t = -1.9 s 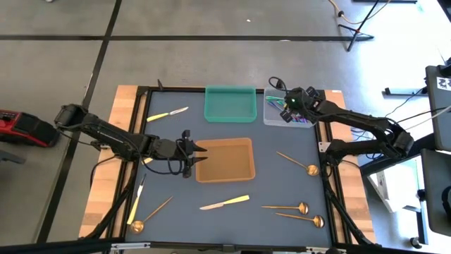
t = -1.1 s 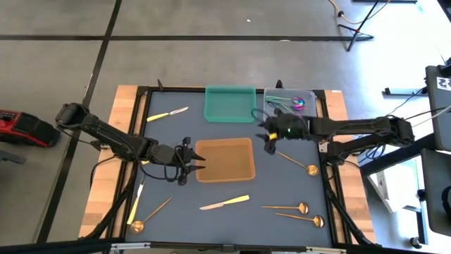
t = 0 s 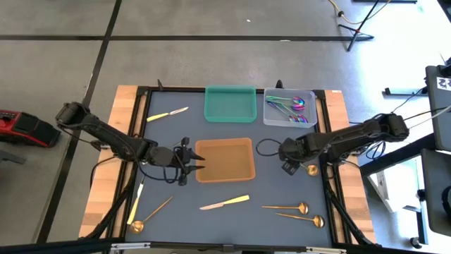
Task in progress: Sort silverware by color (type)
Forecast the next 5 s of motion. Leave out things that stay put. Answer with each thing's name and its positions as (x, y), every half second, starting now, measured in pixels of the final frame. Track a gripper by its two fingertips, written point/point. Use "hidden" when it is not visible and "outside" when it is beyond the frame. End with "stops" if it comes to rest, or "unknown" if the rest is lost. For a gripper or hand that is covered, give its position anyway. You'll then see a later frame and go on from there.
gold spoon: (301, 164) (301, 164) (298, 164) (290, 163) hidden hidden (233, 109) stops
robot's left gripper: (205, 160)/(205, 167) (205, 162)/(204, 168) (204, 162)/(204, 168) (204, 162)/(204, 168) (204, 162)/(204, 168) (205, 161)/(204, 167) (205, 161)/(204, 167) (204, 161)/(204, 168) (193, 165)/(193, 171) (162, 148)/(165, 153) (158, 148)/(161, 153)
robot's right gripper: (291, 163)/(296, 157) (291, 162)/(294, 158) (291, 161)/(291, 160) (281, 158)/(281, 158) (256, 138)/(256, 138) (238, 101)/(238, 101) (240, 98)/(240, 97) (239, 103)/(242, 98) (237, 157)/(237, 151) (236, 175)/(234, 168) (235, 172)/(235, 164)

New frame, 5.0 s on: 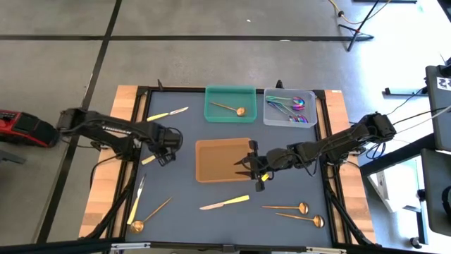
yellow-handled knife: (161, 152) (161, 152) (170, 147) (178, 141) (194, 145) (214, 158) (221, 163) (225, 162) stops
robot's left gripper: (158, 148)/(161, 153) (160, 151)/(163, 155) (163, 153)/(163, 154) (165, 144)/(165, 146) (202, 142)/(203, 144) (217, 160)/(217, 162) (219, 163)/(219, 168) (223, 174)/(223, 180) (227, 182)/(227, 189) stops
robot's right gripper: (235, 172)/(235, 164) (236, 172)/(235, 165) (233, 169)/(232, 161) (232, 168)/(231, 161) (233, 173)/(233, 166) (258, 191)/(255, 183) (256, 183)/(255, 176) (278, 196)/(276, 189) (295, 210)/(293, 203) (291, 209)/(290, 202) (288, 205)/(288, 205)

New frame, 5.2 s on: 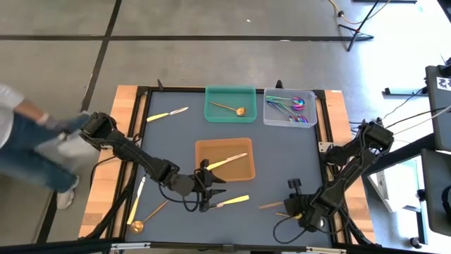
gold spoon: (286, 202) (273, 178) (260, 144) (250, 120) (245, 109) (241, 103) (237, 104) stops
robot's left gripper: (226, 183)/(226, 190) (223, 182)/(223, 190) (223, 184)/(222, 191) (226, 172)/(225, 179) (228, 155)/(228, 161) (228, 149)/(228, 155) (228, 157)/(228, 163) (228, 181)/(227, 188) (234, 201)/(234, 208) (233, 199)/(234, 206) (230, 198)/(231, 204)
robot's right gripper: (286, 203)/(286, 202) (269, 175)/(269, 175) (252, 140)/(252, 140) (243, 116)/(243, 116) (239, 102)/(239, 102) (241, 100)/(241, 99) (238, 112)/(240, 104) (239, 150)/(238, 142) (254, 178)/(252, 169) (265, 202)/(261, 193) (263, 205)/(260, 196)

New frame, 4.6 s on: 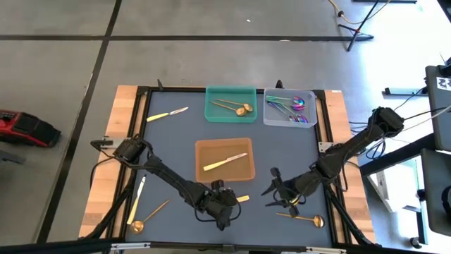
yellow-handled knife: (225, 202) (225, 202) (225, 201) (225, 197) (225, 182) (225, 167) stops
robot's left gripper: (231, 202)/(232, 208) (230, 197)/(231, 203) (229, 198)/(230, 202) (229, 198)/(230, 200) (230, 187)/(230, 189) (230, 163)/(231, 165) (231, 162)/(231, 165) (224, 153)/(224, 158) (197, 110)/(198, 115) (172, 97)/(176, 102) (163, 106)/(168, 111)
robot's right gripper: (265, 204)/(262, 196) (263, 205)/(259, 196) (262, 205)/(259, 196) (262, 204)/(259, 195) (258, 186)/(257, 177) (254, 164)/(255, 155) (254, 150)/(255, 142) (253, 143)/(255, 135) stops

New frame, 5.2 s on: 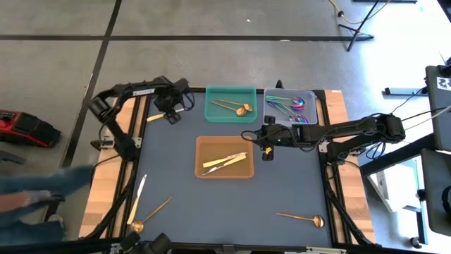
yellow-handled knife: (167, 114) (167, 114) (168, 115) (170, 113) (181, 114) (200, 128) (215, 145) (226, 155) (230, 159) stops
robot's left gripper: (163, 111)/(167, 117) (160, 113)/(164, 118) (165, 119)/(166, 121) (165, 116)/(166, 117) (177, 114)/(178, 116) (200, 127)/(200, 130) (217, 145)/(217, 147) (219, 153)/(219, 157) (197, 156)/(198, 161) (174, 178)/(178, 182) (148, 200)/(154, 203)
robot's right gripper: (253, 141)/(253, 133) (253, 141)/(253, 133) (253, 141)/(253, 133) (253, 141)/(253, 133) (253, 141)/(253, 133) (252, 140)/(253, 132) (252, 140)/(253, 133) (253, 141)/(253, 133) (251, 140)/(252, 132) (250, 145)/(251, 137) (255, 159)/(254, 151)

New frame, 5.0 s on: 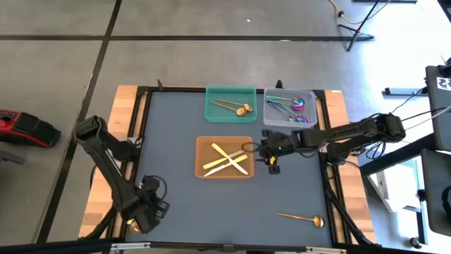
yellow-handled knife: hidden hidden (137, 200) (137, 200) (141, 203) (144, 206) (144, 206) (157, 192) (179, 181) (209, 158) (222, 153)
robot's left gripper: (148, 200)/(154, 203) (137, 200)/(143, 202) (137, 196)/(143, 199) (134, 201)/(139, 203) (142, 205)/(146, 209) (145, 205)/(147, 206) (144, 204)/(146, 205) (153, 191)/(154, 192) (179, 179)/(180, 181) (210, 154)/(210, 156) (223, 153)/(223, 155)
robot's right gripper: (255, 159)/(254, 151) (258, 170)/(256, 162) (256, 170)/(254, 162) (258, 170)/(256, 162) (258, 170)/(256, 162) (258, 170)/(256, 162) (257, 170)/(255, 162) (254, 168)/(252, 160) (257, 164)/(255, 156) (262, 161)/(260, 153) (263, 162)/(262, 154)

